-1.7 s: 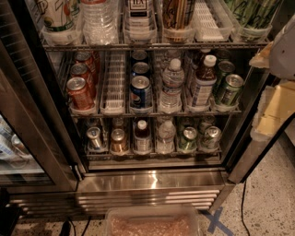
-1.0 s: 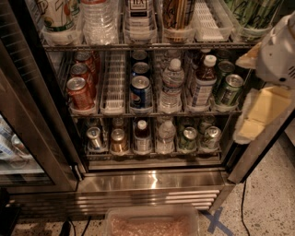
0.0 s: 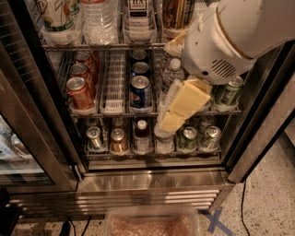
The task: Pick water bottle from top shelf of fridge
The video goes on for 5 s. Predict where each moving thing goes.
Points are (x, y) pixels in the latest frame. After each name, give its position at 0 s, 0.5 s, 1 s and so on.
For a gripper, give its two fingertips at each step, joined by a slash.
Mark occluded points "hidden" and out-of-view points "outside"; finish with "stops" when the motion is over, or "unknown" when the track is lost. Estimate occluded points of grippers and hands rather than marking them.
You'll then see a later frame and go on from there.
robot gripper with yellow fingers: (160, 134)/(164, 48) (147, 131)/(151, 45) (125, 127)/(135, 39) (93, 119)/(115, 27) (74, 105)/(106, 15) (68, 94)/(106, 9) (65, 89)/(108, 7) (67, 80)/(112, 4) (69, 66)/(115, 3) (68, 54)/(115, 2) (67, 41)/(115, 2)

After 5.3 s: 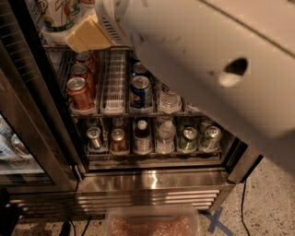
robot gripper with yellow fingers: (67, 41)/(115, 2) (69, 30)/(119, 3) (72, 9)/(124, 7) (72, 13)/(125, 11) (67, 15)/(122, 14) (61, 12)/(119, 14) (64, 9)/(121, 13) (68, 8)/(125, 11) (72, 6)/(127, 8) (74, 5)/(126, 8) (76, 5)/(121, 7)

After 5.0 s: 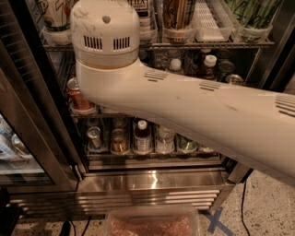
robot gripper with yellow fingers: (76, 5)/(121, 7) (80, 5)/(117, 7) (84, 6)/(113, 7) (85, 6)/(113, 8) (87, 9)/(115, 10) (87, 9)/(117, 10) (86, 7)/(116, 8) (81, 3)/(113, 4) (88, 2)/(119, 3) (94, 2)/(126, 3) (100, 4)/(132, 5)

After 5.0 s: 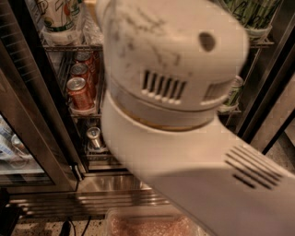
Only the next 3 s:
clear plastic water bottle: hidden hidden hidden (163, 24) (163, 27) (166, 38) (177, 63)
robot gripper with yellow fingers: (100, 4)/(132, 5) (105, 11)/(138, 12) (120, 14)/(153, 16) (140, 16)/(172, 18) (145, 19)/(178, 22) (148, 33)/(181, 36) (159, 66)/(192, 67)

